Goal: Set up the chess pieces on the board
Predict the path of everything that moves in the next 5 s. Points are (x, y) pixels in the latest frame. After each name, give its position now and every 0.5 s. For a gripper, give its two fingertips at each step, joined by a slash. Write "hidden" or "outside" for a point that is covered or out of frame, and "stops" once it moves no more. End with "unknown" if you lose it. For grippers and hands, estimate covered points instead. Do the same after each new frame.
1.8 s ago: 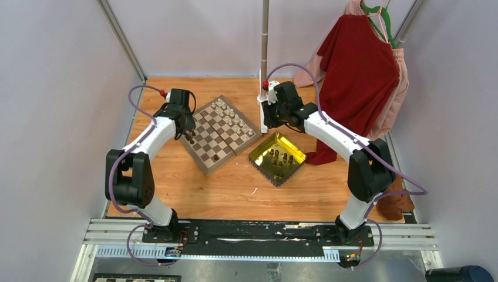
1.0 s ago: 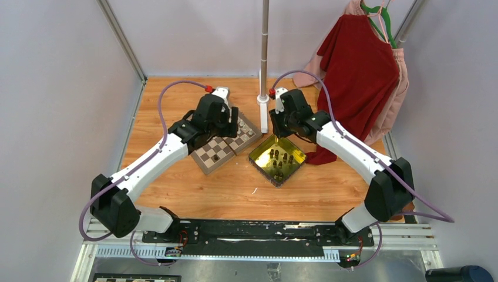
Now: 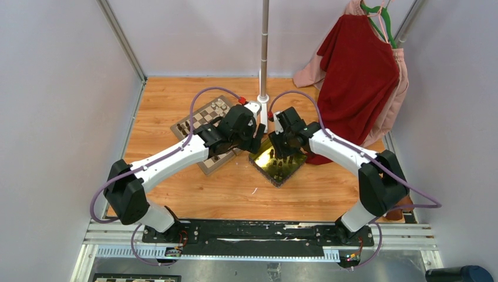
dark chess piece: (277, 154) (277, 154) (277, 154) (277, 154) (277, 154) (277, 151) (274, 144) (267, 135) hidden hidden hidden
left gripper: (240, 148)/(256, 153) (239, 148)/(254, 153) (237, 148)/(252, 153) (236, 150)/(251, 155) (234, 151)/(249, 156) (232, 152)/(248, 156) (219, 151)/(236, 153) (182, 149)/(204, 147) (156, 147)/(182, 142) stops
right gripper: (277, 157)/(286, 155) (276, 156)/(283, 154) (275, 154)/(282, 153) (275, 153)/(280, 153) (275, 153)/(279, 152) (276, 150)/(280, 149) (273, 143)/(277, 144) (251, 138)/(255, 139) (215, 148)/(219, 150) (207, 153)/(211, 153) (204, 154)/(208, 154)

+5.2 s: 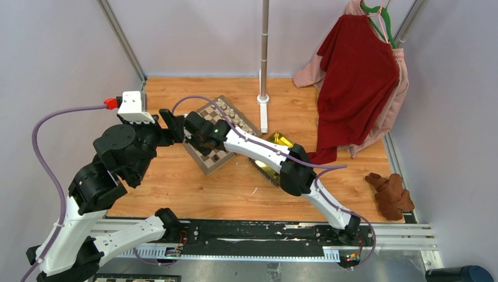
left gripper: (155, 146)/(181, 141) (156, 145)/(183, 140) (156, 145)/(183, 140) (156, 144)/(183, 139) (173, 137)/(197, 134) (203, 129)/(225, 128) (219, 135)/(238, 138) (220, 139)/(238, 142) (214, 137)/(233, 141) (211, 137)/(230, 139) (206, 136)/(226, 138)
right gripper: (203, 154)/(207, 154) (202, 157)/(207, 157) (202, 157)/(207, 159) (202, 157)/(208, 159) (215, 150)/(222, 152) (252, 142)/(259, 143) (270, 147)/(278, 146) (269, 150)/(276, 149) stops

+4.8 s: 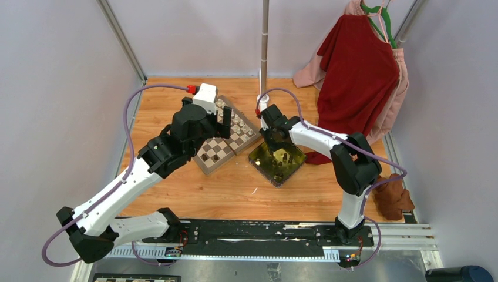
dark chess piece: (272, 153) (272, 152) (274, 151) (275, 149) (268, 141) (239, 145) (213, 154) (209, 160) stops
left gripper: (208, 136)/(228, 138) (202, 136)/(222, 137) (196, 137)/(217, 137) (192, 139)/(213, 138) (184, 139)/(206, 138) (169, 142)/(193, 138) (156, 145)/(182, 141) stops
right gripper: (269, 151)/(274, 150) (270, 150)/(274, 149) (272, 148)/(276, 147) (273, 147)/(277, 146) (267, 140)/(271, 140) (238, 143)/(242, 145) (212, 153)/(216, 154) (207, 159)/(211, 160) (207, 160)/(212, 161) (206, 160)/(212, 162) (209, 157)/(215, 159)

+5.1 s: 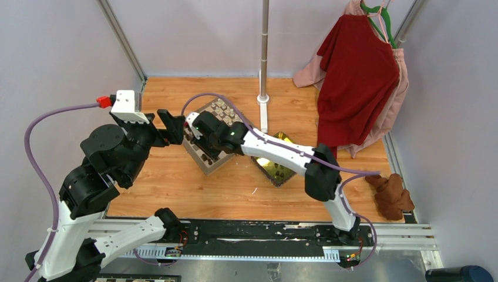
dark chess piece: hidden hidden (293, 160) (293, 160) (293, 160) (293, 160) (292, 158) (289, 151) (267, 137) (229, 131) (212, 136)
left gripper: (154, 146)/(181, 143) (178, 141)/(200, 139) (202, 143)/(222, 145) (205, 145)/(224, 146) (203, 146)/(223, 148) (204, 146)/(223, 148) (203, 146)/(223, 149) (198, 148)/(218, 150) (182, 150)/(204, 150) (168, 152)/(191, 151) (164, 155)/(187, 154)
right gripper: (209, 157)/(216, 158) (243, 154)/(250, 155) (283, 153)/(291, 154) (289, 157)/(297, 156) (289, 160)/(297, 159) (290, 159)/(295, 159) (290, 156)/(294, 156) (288, 149)/(291, 149) (266, 135)/(270, 137) (227, 130)/(231, 132) (210, 135)/(214, 135)

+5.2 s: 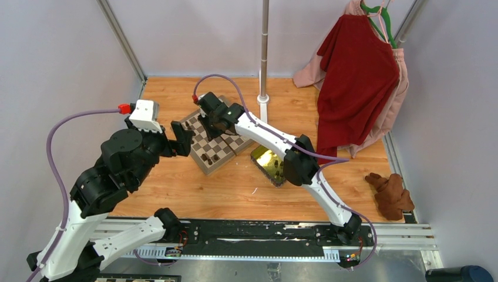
left gripper: (163, 156)/(187, 155) (167, 157)/(189, 156) (168, 157)/(190, 157) (169, 157)/(192, 157) (177, 158)/(198, 158) (190, 158)/(209, 158) (213, 156)/(227, 156) (214, 142)/(229, 143) (211, 143)/(224, 144) (209, 145)/(219, 145) (210, 144)/(217, 144)
right gripper: (208, 137)/(212, 137) (208, 140)/(212, 140) (210, 143)/(214, 144) (212, 145)/(218, 146) (220, 143)/(227, 143) (235, 139)/(242, 139) (261, 133)/(269, 134) stops

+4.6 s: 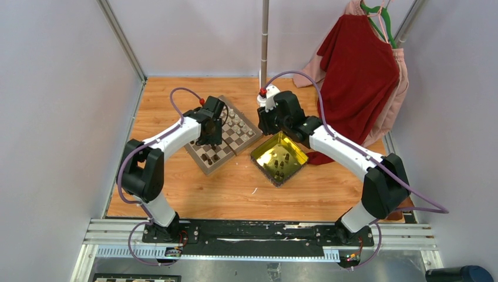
dark chess piece: (212, 145) (212, 145) (209, 144) (200, 143) (195, 145) stops
left gripper: (209, 145)/(219, 145) (210, 144)/(217, 144) (207, 143)/(212, 143) (198, 141)/(203, 141) (193, 144)/(197, 144) (192, 146)/(197, 145) (192, 146)/(198, 145) (192, 146)/(198, 145) (191, 146)/(199, 144) (189, 146)/(201, 143) (191, 144)/(206, 140)
right gripper: (262, 133)/(271, 134) (262, 134)/(271, 134) (262, 134)/(271, 134) (262, 134)/(270, 134) (261, 134)/(270, 135) (261, 134)/(270, 135) (261, 135)/(270, 135) (261, 136)/(270, 136) (261, 136)/(270, 136) (264, 136)/(272, 137) (273, 141)/(283, 140)

